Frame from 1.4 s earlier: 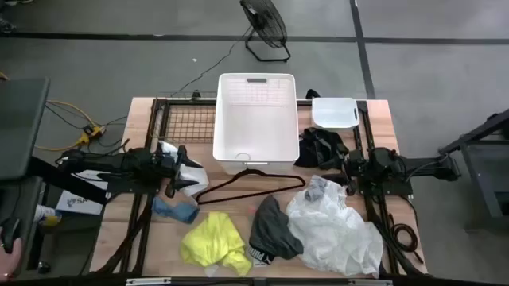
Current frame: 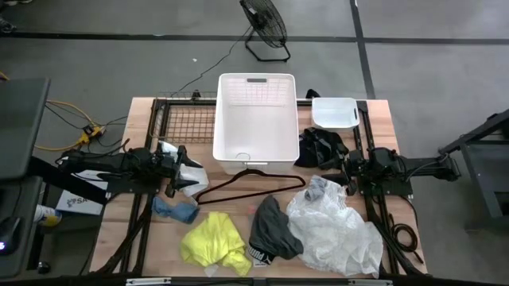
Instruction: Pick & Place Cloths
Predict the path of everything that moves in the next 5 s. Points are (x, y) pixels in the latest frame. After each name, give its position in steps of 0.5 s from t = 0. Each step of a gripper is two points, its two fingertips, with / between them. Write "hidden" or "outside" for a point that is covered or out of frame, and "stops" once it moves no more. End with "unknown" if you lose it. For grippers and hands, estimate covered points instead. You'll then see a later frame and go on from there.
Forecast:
robot's right gripper: (321, 176)/(319, 167) (325, 170)/(321, 164) (323, 150)/(322, 146) (323, 137)/(328, 134) (327, 147)/(333, 146) (326, 153)/(331, 153) (330, 155)/(334, 155) (331, 156)/(335, 156) (330, 157)/(334, 157) (332, 155)/(332, 155) (331, 129)/(331, 129)

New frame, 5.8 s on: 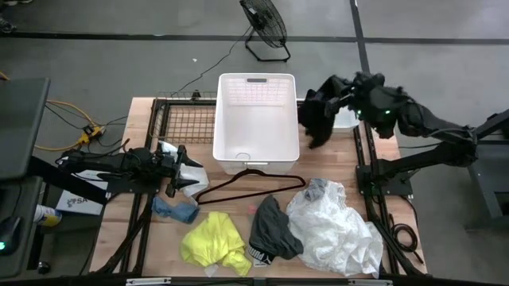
black cloth: (320, 110) (324, 100) (319, 89) (321, 83) (270, 87) (245, 92) (246, 102) (246, 103) (239, 100) (222, 97) (200, 95)
robot's left gripper: (203, 169)/(199, 184) (203, 169)/(199, 183) (202, 167)/(198, 182) (193, 140)/(194, 154) (198, 121)/(202, 138) (214, 101)/(223, 119) (231, 83)/(242, 99) (241, 90)/(244, 96) (235, 89)/(235, 89) (215, 83)/(215, 83) (173, 68)/(173, 68)
robot's right gripper: (333, 78)/(333, 78) (336, 57)/(336, 57) (339, 45)/(339, 45) (327, 33)/(327, 33) (280, 33)/(280, 33) (250, 41)/(250, 41) (247, 55)/(247, 55) (246, 58)/(246, 58) (246, 57)/(246, 57) (246, 63)/(249, 52) (254, 69)/(262, 57)

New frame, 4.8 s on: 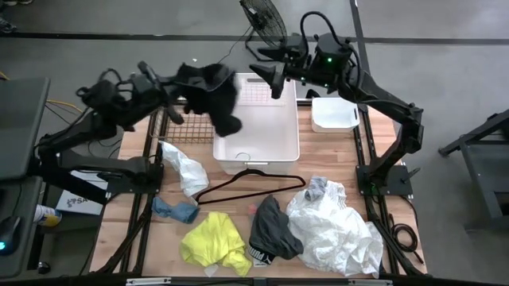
black cloth: (209, 95) (187, 94) (179, 98) (181, 104) (185, 111) (189, 120) (190, 124) stops
robot's left gripper: (190, 74)/(190, 74) (163, 68)/(163, 68) (166, 76)/(166, 76) (168, 79)/(168, 79) (180, 94)/(180, 94) (187, 109)/(187, 109) (188, 116)/(188, 116) (182, 115)/(189, 122) (180, 110)/(187, 118) (182, 128)/(186, 137) (181, 153)/(180, 164)
robot's right gripper: (252, 65)/(259, 52) (258, 77)/(267, 64) (260, 77)/(269, 65) (260, 77)/(269, 65) (262, 82)/(271, 69) (266, 89)/(274, 76) (268, 90)/(277, 77) (283, 96)/(291, 83) (290, 118)/(297, 105) (300, 134)/(307, 122) (300, 138)/(307, 126)

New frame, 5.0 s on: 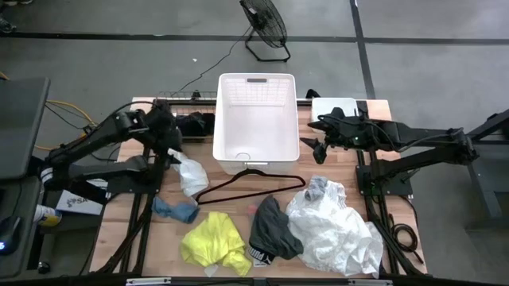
white cloth: (186, 169) (186, 169) (186, 169) (188, 168) (192, 166) (196, 155) (193, 126) (192, 102) (179, 93) (172, 94) (172, 95)
robot's left gripper: (181, 153)/(180, 164) (179, 162)/(175, 173) (183, 161)/(177, 171) (187, 162)/(181, 171) (187, 164)/(186, 165) (194, 148)/(194, 148) (185, 114)/(185, 114) (179, 94)/(179, 94) (167, 84)/(167, 84) (160, 80)/(160, 80) (160, 82)/(160, 82)

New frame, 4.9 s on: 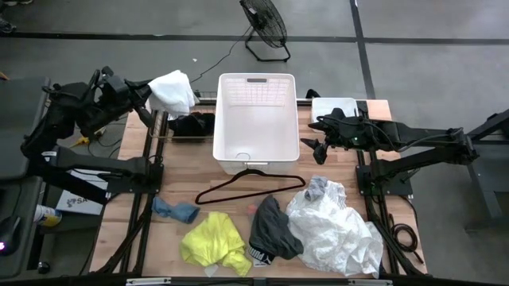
white cloth: (172, 94) (173, 98) (186, 104) (186, 110) (187, 115) (187, 121) stops
robot's left gripper: (160, 81)/(160, 81) (163, 87)/(163, 87) (175, 91)/(175, 91) (176, 91)/(176, 91) (183, 99)/(183, 99) (188, 110)/(188, 110) (189, 118)/(189, 118) (190, 121)/(191, 122) (188, 116)/(193, 123) (183, 109)/(190, 116) (178, 104)/(185, 112)
robot's right gripper: (301, 139)/(307, 126) (301, 139)/(307, 126) (301, 139)/(307, 126) (301, 139)/(307, 126) (301, 139)/(308, 126) (302, 144)/(308, 132) (302, 144)/(309, 132) (302, 144)/(309, 131) (302, 144)/(309, 132) (301, 157)/(306, 144) (296, 201)/(296, 184)

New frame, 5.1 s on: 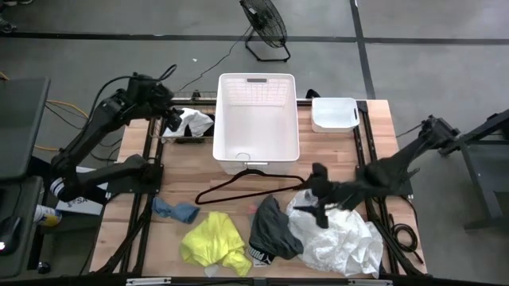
dark gray underwear: (273, 232) (273, 232) (273, 232) (273, 232) (273, 232) (271, 231) (270, 213) (271, 188) (274, 176) (280, 175) (278, 176)
robot's left gripper: (176, 104)/(183, 112) (180, 105)/(187, 113) (181, 105)/(187, 113) (181, 105)/(187, 113) (181, 105)/(187, 113) (186, 109)/(191, 117) (194, 114)/(196, 122) (205, 116)/(203, 126) (223, 127)/(219, 140) (256, 151)/(251, 164) (267, 154)/(260, 177)
robot's right gripper: (293, 207)/(293, 190) (278, 221)/(278, 205) (273, 220)/(273, 205) (273, 219)/(274, 207) (275, 219)/(275, 218) (270, 212)/(270, 212) (272, 196)/(272, 195) (294, 174)/(294, 174) (290, 156)/(290, 156) (287, 152)/(287, 152) (284, 155)/(284, 155)

